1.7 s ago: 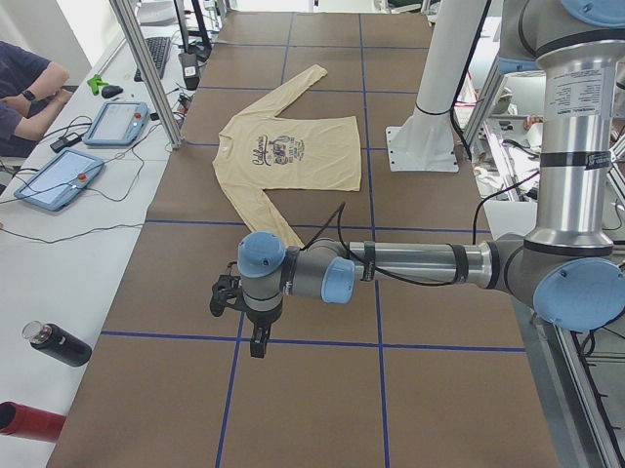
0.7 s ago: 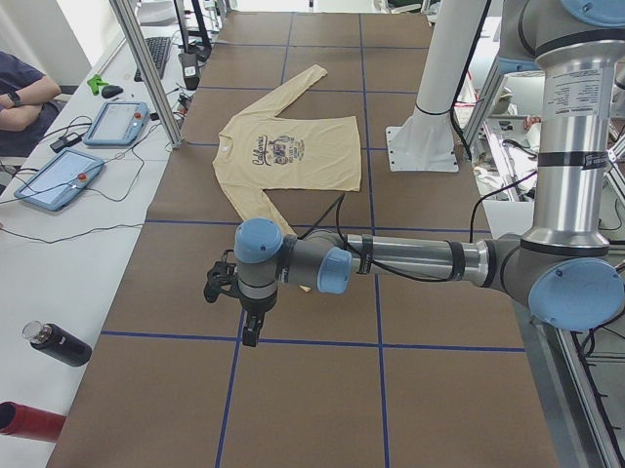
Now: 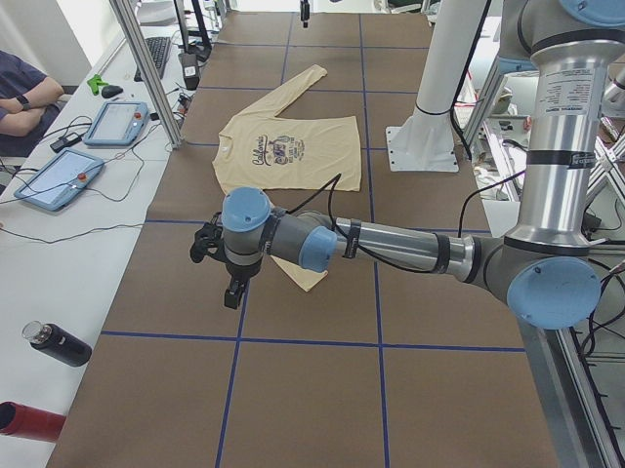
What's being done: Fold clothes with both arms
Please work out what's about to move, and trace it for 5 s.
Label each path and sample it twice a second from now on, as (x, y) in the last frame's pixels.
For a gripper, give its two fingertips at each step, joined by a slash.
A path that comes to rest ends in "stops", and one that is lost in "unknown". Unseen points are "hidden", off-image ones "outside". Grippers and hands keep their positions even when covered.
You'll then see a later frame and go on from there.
robot's left gripper: (236, 303)/(250, 271) (235, 300)/(248, 269) (233, 298)/(247, 267) (232, 298)/(247, 267) (231, 296)/(246, 266) (231, 295)/(246, 265) (231, 295)/(246, 265) (231, 295)/(245, 264) stops
robot's right gripper: (306, 28)/(303, 21) (313, 51)/(310, 43) (316, 63)/(313, 54) (318, 68)/(314, 60) (320, 70)/(317, 61) (321, 71)/(318, 62) (320, 71)/(318, 66) (317, 70)/(317, 70) (312, 68)/(312, 68) (297, 63)/(296, 63) (277, 70)/(277, 70)

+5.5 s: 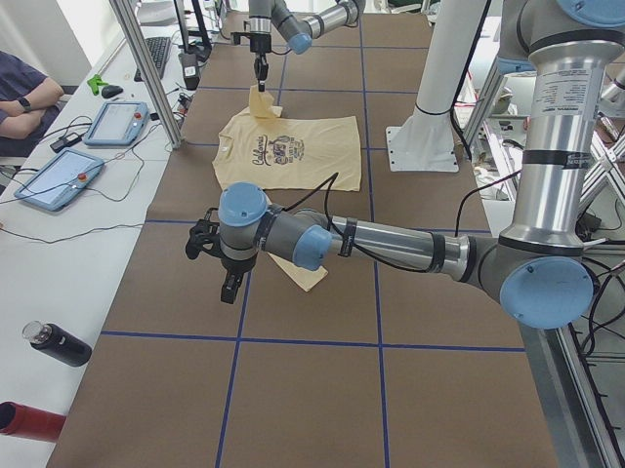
robot's left gripper: (231, 297)/(243, 266) (231, 302)/(242, 270) (230, 301)/(241, 269) (229, 301)/(241, 269) (228, 300)/(239, 268) (236, 285)/(245, 255) (265, 283)/(266, 255) (299, 281)/(295, 256) (307, 289)/(303, 266) (309, 291)/(305, 271) (309, 290)/(306, 277)
robot's right gripper: (262, 94)/(262, 94) (254, 125)/(254, 125) (254, 142)/(254, 142) (252, 149)/(251, 148) (252, 153)/(250, 143) (257, 139)/(259, 128) (276, 111)/(277, 99) (290, 81)/(288, 68) (294, 73)/(292, 62) stops

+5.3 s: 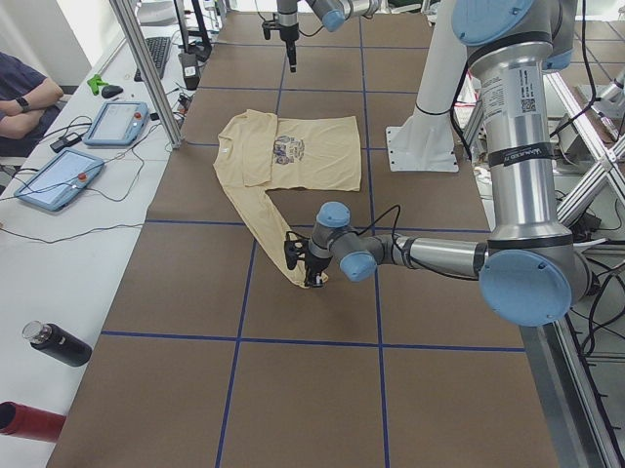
yellow long-sleeved shirt: (281, 171) (281, 169) (281, 165) (281, 161) (284, 157) (286, 153) stops
robot's left gripper: (308, 287)/(307, 281) (310, 270)/(310, 269) (307, 224)/(306, 222) (271, 157)/(271, 156) (257, 96)/(257, 95) (275, 99)/(275, 99) (280, 109)/(280, 108) (292, 106)/(290, 103) (293, 115)/(287, 96) (296, 128)/(289, 107) (303, 142)/(298, 121)
robot's right gripper: (294, 73)/(292, 61) (295, 72)/(293, 61) (301, 68)/(300, 56) (308, 63)/(307, 52) (309, 62)/(308, 51) (309, 64)/(307, 52) (308, 65)/(307, 53) (308, 67)/(306, 55) (305, 69)/(304, 57) (314, 86)/(314, 77) (339, 111)/(339, 101)

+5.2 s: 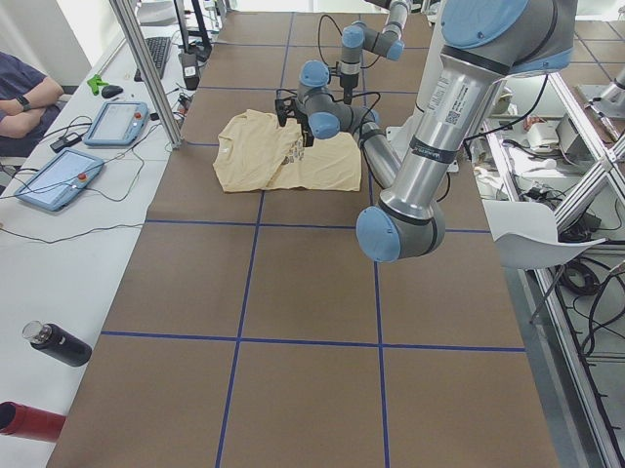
robot's left gripper: (305, 146)/(300, 124) (305, 147)/(301, 125) (305, 147)/(301, 125) (305, 147)/(300, 125) (311, 164)/(305, 143) (338, 183)/(331, 165) (356, 188)/(349, 173) (362, 190)/(356, 179) (361, 190)/(356, 181) stops
robot's right gripper: (347, 117)/(347, 107) (353, 124)/(352, 113) stops

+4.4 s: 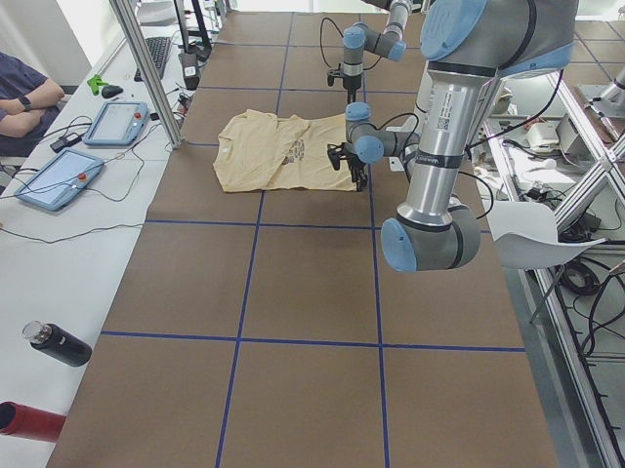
yellow long-sleeved shirt: (286, 152) (286, 152) (286, 152) (286, 152) (286, 152) (287, 150) (293, 148) (303, 146) (298, 145) (285, 146) (278, 146)
robot's left gripper: (359, 191)/(355, 182) (359, 192)/(355, 184) (360, 192)/(356, 184) (360, 191)/(357, 185) (358, 186)/(358, 185) (358, 176)/(358, 176) (371, 169)/(370, 169) (387, 163)/(387, 163) (359, 155)/(359, 155) (312, 149)/(312, 149) (273, 154)/(273, 154)
robot's right gripper: (351, 116)/(351, 116) (351, 116)/(351, 116) (351, 116)/(351, 115) (350, 115)/(350, 115) (350, 114)/(350, 114) (352, 108)/(352, 108) (364, 101)/(364, 101) (370, 97)/(370, 97) (342, 91)/(342, 91) (304, 85)/(304, 85) (278, 85)/(278, 85)

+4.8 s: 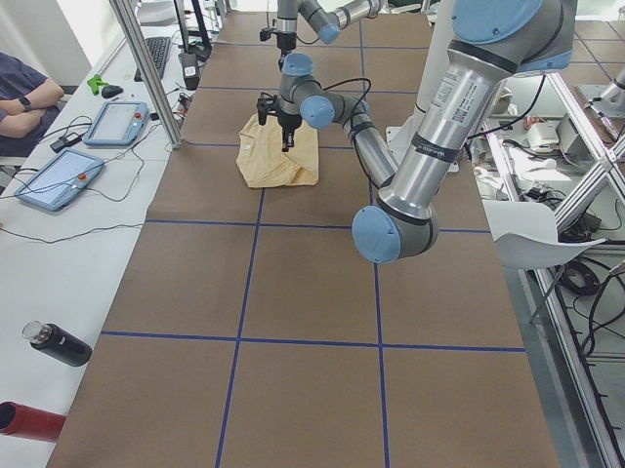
robot's left gripper: (285, 151)/(285, 151) (261, 163)/(261, 163) (258, 171)/(258, 171) (258, 172)/(258, 171) (259, 171)/(259, 171) (255, 175)/(255, 174) (249, 183)/(248, 165) (252, 175)/(251, 155) (255, 167)/(255, 146) stops
robot's right gripper: (286, 83)/(286, 83) (268, 91)/(268, 91) (256, 97)/(256, 96) (254, 101)/(254, 101) (258, 107)/(258, 107) (258, 107)/(258, 107) (256, 105)/(261, 100) (280, 109)/(285, 102) (293, 114)/(298, 107) (300, 117)/(304, 110) (306, 119)/(310, 112)

